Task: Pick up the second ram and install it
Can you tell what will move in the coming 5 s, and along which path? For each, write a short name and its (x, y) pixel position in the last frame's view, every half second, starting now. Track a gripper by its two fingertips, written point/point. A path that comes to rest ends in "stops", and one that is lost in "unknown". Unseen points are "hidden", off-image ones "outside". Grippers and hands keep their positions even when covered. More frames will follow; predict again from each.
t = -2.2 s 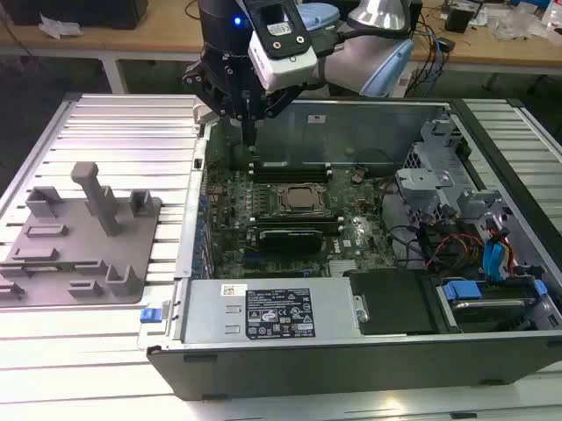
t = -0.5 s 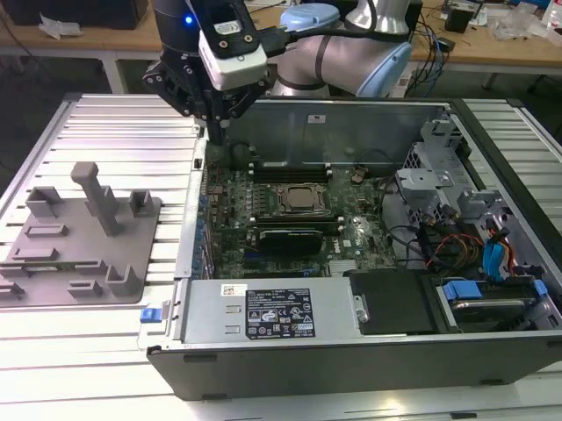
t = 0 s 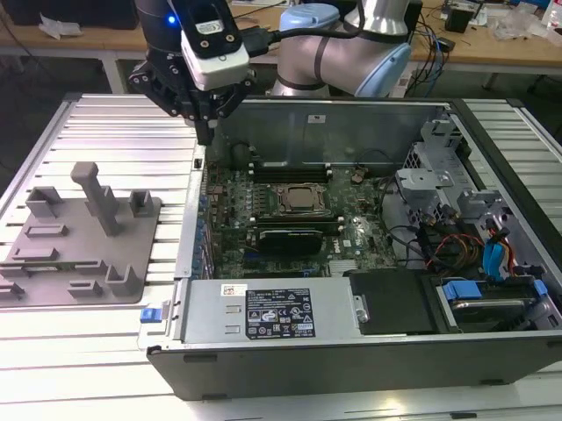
gripper: (203, 156)/(203, 156) (193, 157)/(193, 157) (181, 157)/(181, 157) (166, 157)/(166, 157) (148, 158)/(148, 158) (132, 158)/(132, 158) (114, 159)/(114, 159) (103, 162)/(103, 162) (95, 165)/(95, 165) (76, 169)/(76, 169) (55, 173)/(55, 173)

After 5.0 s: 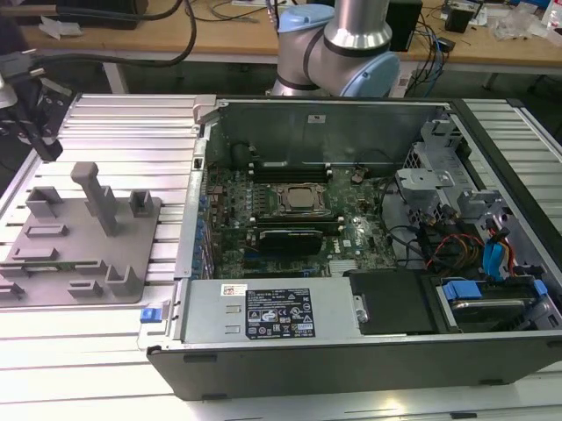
gripper: (55, 173)/(55, 173) (41, 176)/(41, 176) (33, 183)/(33, 183) (30, 191)/(30, 191) (24, 200)/(24, 200) (21, 207)/(21, 207) stops

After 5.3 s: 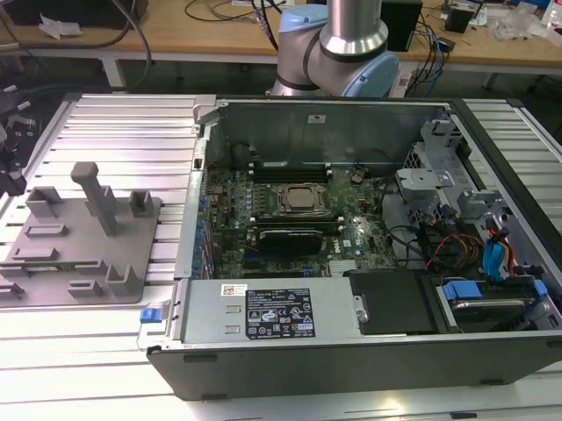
gripper: (19, 207)/(19, 207) (18, 207)/(18, 207) (16, 207)/(16, 207) (15, 208)/(15, 208) (14, 208)/(14, 208) (12, 209)/(12, 209) (11, 210)/(11, 210) (11, 213)/(11, 213) (12, 214)/(12, 214) (19, 222)/(19, 222) (22, 227)/(22, 227)

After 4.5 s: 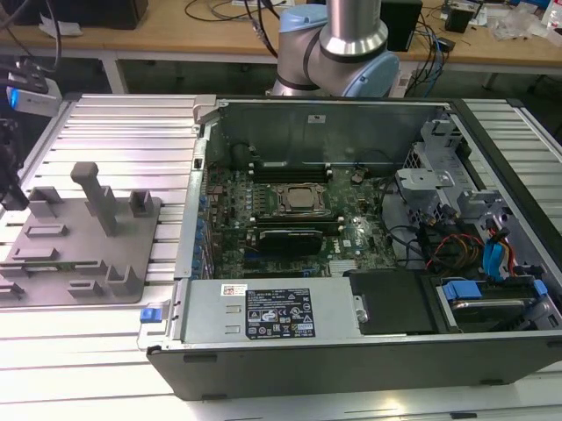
gripper: (19, 222)/(19, 222) (22, 227)/(22, 227) (25, 233)/(25, 233) (27, 237)/(27, 237) (29, 241)/(29, 241) (30, 244)/(30, 244) (30, 249)/(30, 249) (31, 256)/(31, 256) (33, 262)/(33, 262) (35, 268)/(35, 268) (35, 270)/(35, 270)

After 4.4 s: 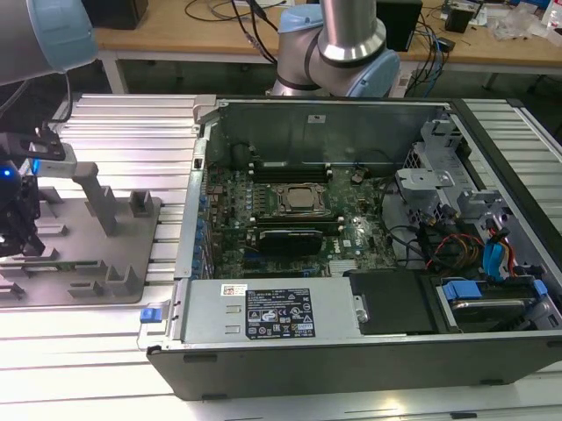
gripper: (34, 267)/(34, 267) (35, 270)/(35, 270) (35, 271)/(35, 271) (37, 266)/(33, 277) (38, 265)/(33, 280) (38, 266)/(33, 282) (38, 269)/(33, 284) (41, 272)/(36, 287) (39, 277)/(38, 282) stops

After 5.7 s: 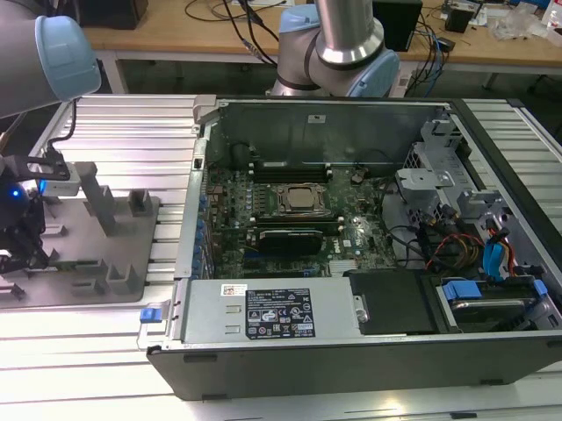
green RAM stick: (50, 266) (50, 266) (49, 265) (48, 264) (43, 257) (37, 246) (31, 233) (24, 218) (18, 202) (14, 189) (10, 175)
gripper: (39, 279)/(39, 279) (39, 279)/(39, 279) (37, 277)/(37, 277) (36, 276)/(36, 276) (30, 269)/(30, 269) (22, 260)/(22, 260) (11, 247)/(11, 247) (0, 235)/(0, 235) outside outside outside

